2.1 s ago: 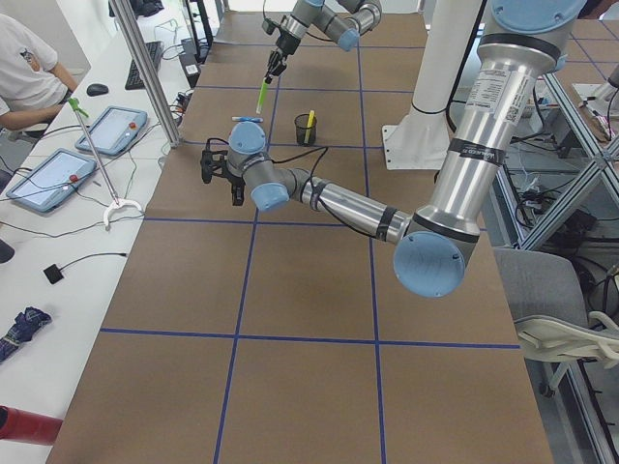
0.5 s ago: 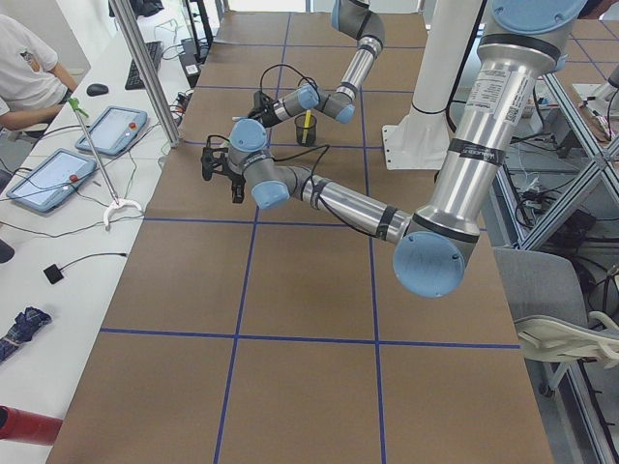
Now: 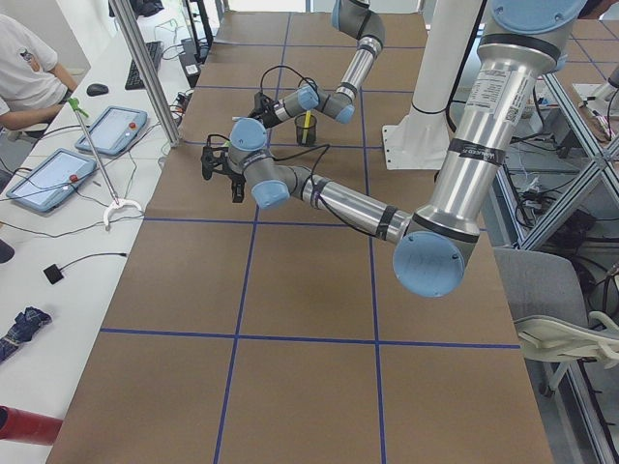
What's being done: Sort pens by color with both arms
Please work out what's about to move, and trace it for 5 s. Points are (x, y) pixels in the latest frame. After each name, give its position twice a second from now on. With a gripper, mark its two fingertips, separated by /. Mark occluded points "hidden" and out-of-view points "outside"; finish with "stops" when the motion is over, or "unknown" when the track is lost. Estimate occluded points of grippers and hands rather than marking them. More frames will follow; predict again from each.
robot's left gripper: (235, 198)/(236, 176) (236, 196)/(236, 175) (236, 182)/(234, 159) (259, 151)/(254, 131) (289, 124)/(282, 109) (296, 106)/(287, 94) (304, 106)/(292, 96) (309, 110)/(296, 102) (315, 115)/(304, 108) (315, 116)/(305, 110) (311, 115)/(308, 113)
robot's right gripper: (241, 134)/(240, 130) (244, 135)/(243, 123) (245, 118)/(243, 103) (254, 84)/(252, 74) (262, 58)/(263, 51) (266, 47)/(268, 41) stops

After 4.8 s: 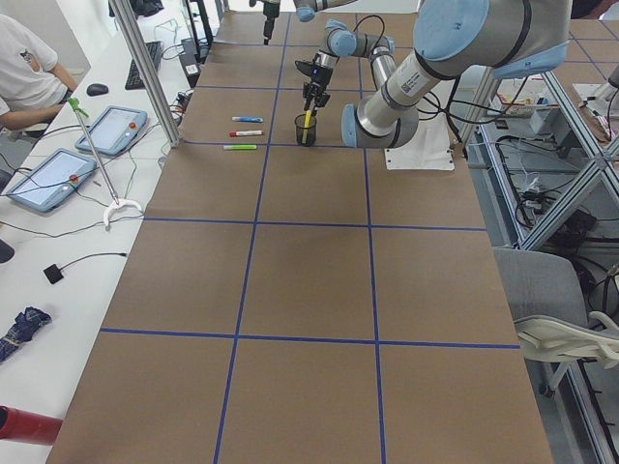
yellow highlighter pen: (307, 127) (307, 127) (307, 127) (308, 127) (308, 127) (308, 127) (308, 127) (307, 123) (306, 114) (295, 106) (275, 102)
robot's left gripper: (314, 116)/(306, 111) (310, 113)/(309, 112) (309, 109)/(309, 109) (312, 115)/(305, 110) (314, 117)/(305, 111) (314, 118)/(308, 113) (315, 118)/(309, 114) (313, 116)/(311, 115) (313, 107)/(311, 105) (306, 91)/(304, 89) (277, 92)/(276, 89)

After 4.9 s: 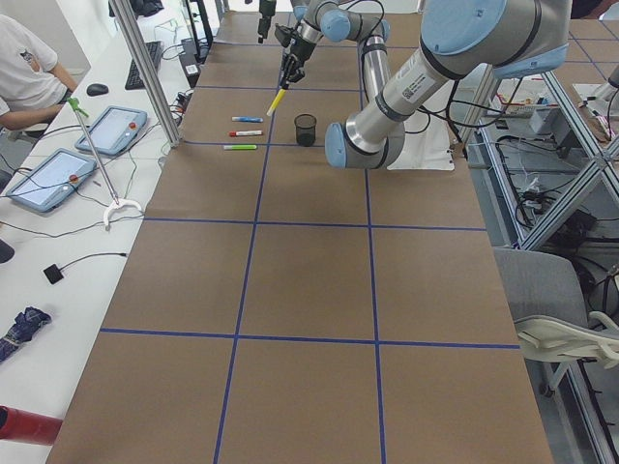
yellow highlighter pen: (278, 100) (260, 117) (242, 135) (225, 153) (228, 150) (231, 156) stops
robot's left gripper: (283, 90)/(281, 87) (247, 113)/(246, 109) (231, 144)/(230, 140) (232, 150)/(232, 146) (235, 147)/(234, 143) (238, 149)/(237, 142) (242, 148)/(241, 130) (248, 152)/(251, 135) (248, 189)/(255, 172) (246, 231)/(256, 210) (254, 290)/(265, 261)
robot's right gripper: (261, 44)/(265, 40) (261, 48)/(264, 44) (260, 54)/(262, 50) (260, 55)/(261, 52) (260, 56)/(261, 52) (258, 55)/(259, 50) (257, 54)/(259, 50) (256, 54)/(258, 49) (258, 55)/(261, 48) (262, 44)/(263, 36) (271, 29)/(272, 22)

